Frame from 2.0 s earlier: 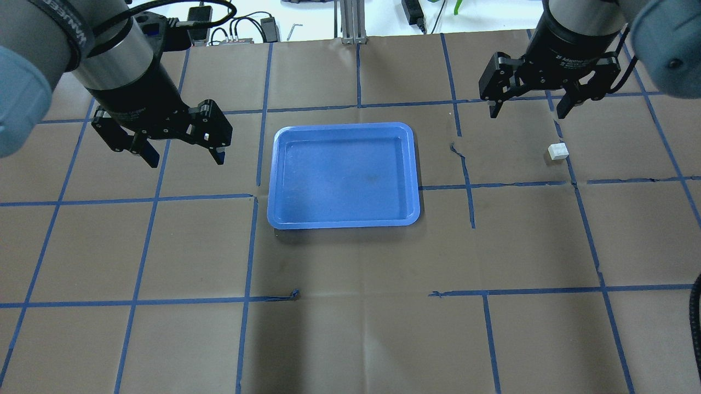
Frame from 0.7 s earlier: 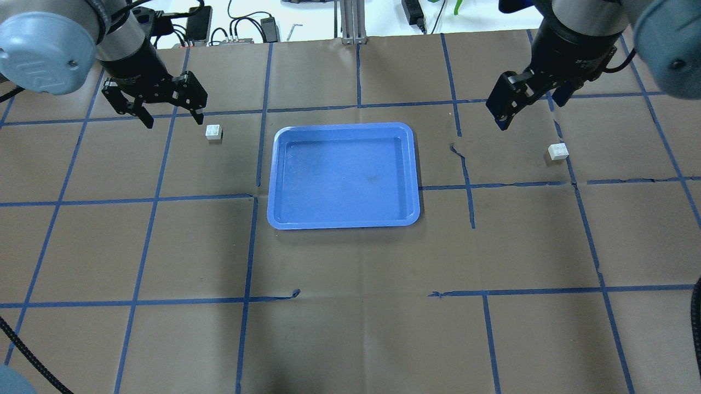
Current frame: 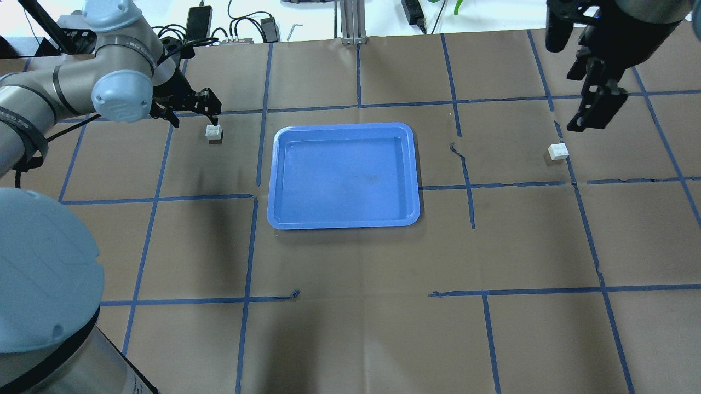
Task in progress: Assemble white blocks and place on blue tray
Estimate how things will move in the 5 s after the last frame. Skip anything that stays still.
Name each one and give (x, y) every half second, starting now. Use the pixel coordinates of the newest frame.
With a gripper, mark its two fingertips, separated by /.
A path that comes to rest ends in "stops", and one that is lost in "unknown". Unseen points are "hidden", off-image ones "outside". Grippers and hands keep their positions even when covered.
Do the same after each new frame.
white block: (214, 132) (214, 132) (214, 132) (214, 132) (218, 127) (279, 143) (334, 176) (338, 184) (338, 186) (336, 187) hidden
white block: (558, 152) (558, 152) (558, 152) (558, 152) (558, 152) (558, 152) (558, 152) (558, 151) (562, 145) (564, 137) (545, 140)
robot's left gripper: (178, 124)/(213, 121) (191, 129)/(223, 127) (198, 132)/(228, 129) (205, 133)/(224, 132) (214, 130)/(227, 129) (276, 147)/(290, 146) (329, 179)/(343, 178) (333, 188)/(347, 187) (333, 189)/(347, 188) (325, 180)/(337, 187) (327, 178)/(333, 190)
robot's right gripper: (570, 128)/(572, 81) (649, 123)/(626, 80) (640, 127)/(620, 87) (606, 135)/(592, 98) (580, 153)/(566, 120) (571, 163)/(558, 131) (568, 167)/(555, 135) (562, 164)/(553, 143) (561, 156)/(556, 144) (567, 142)/(562, 129) (544, 150)/(540, 137)

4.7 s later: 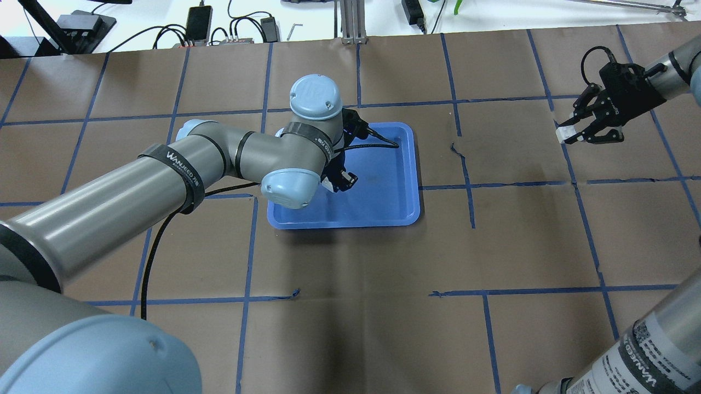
white block: (565, 134) (529, 144) (502, 153) (478, 160) (454, 167) (416, 172) (382, 180) (362, 184) (353, 184) (348, 187) (345, 188)
robot's left gripper: (325, 178)/(334, 188) (329, 179)/(333, 191) (332, 180)/(335, 196) (332, 167)/(336, 198) (312, 157)/(317, 191) (252, 154)/(264, 191) (192, 158)/(225, 187) (168, 146)/(224, 149) (168, 136)/(227, 128) stops
robot's right gripper: (560, 143)/(555, 130) (530, 154)/(526, 140) (492, 165)/(491, 151) (472, 169)/(473, 155) (452, 175)/(453, 161) (410, 181)/(410, 166) (376, 189)/(376, 175) (360, 192)/(360, 178) (351, 192)/(352, 178) (345, 193)/(346, 180) (343, 195)/(344, 182)

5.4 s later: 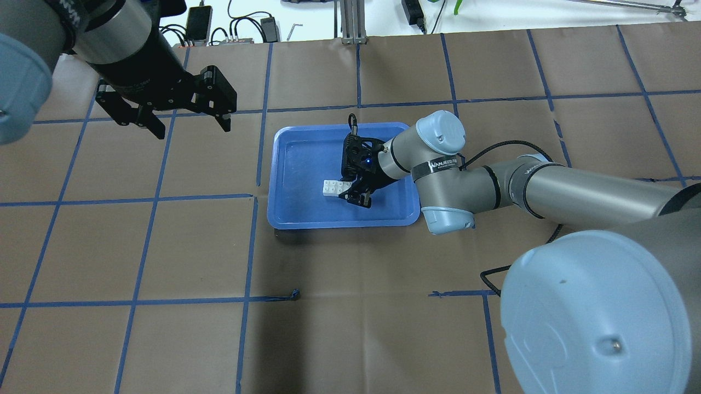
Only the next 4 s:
robot's right gripper: (342, 196)/(344, 183) (342, 195)/(343, 182) (342, 195)/(344, 182) (342, 197)/(343, 181) (342, 195)/(344, 176) (359, 172)/(368, 138) (407, 151)/(430, 122) (451, 152)/(487, 131) (486, 136)/(540, 129)

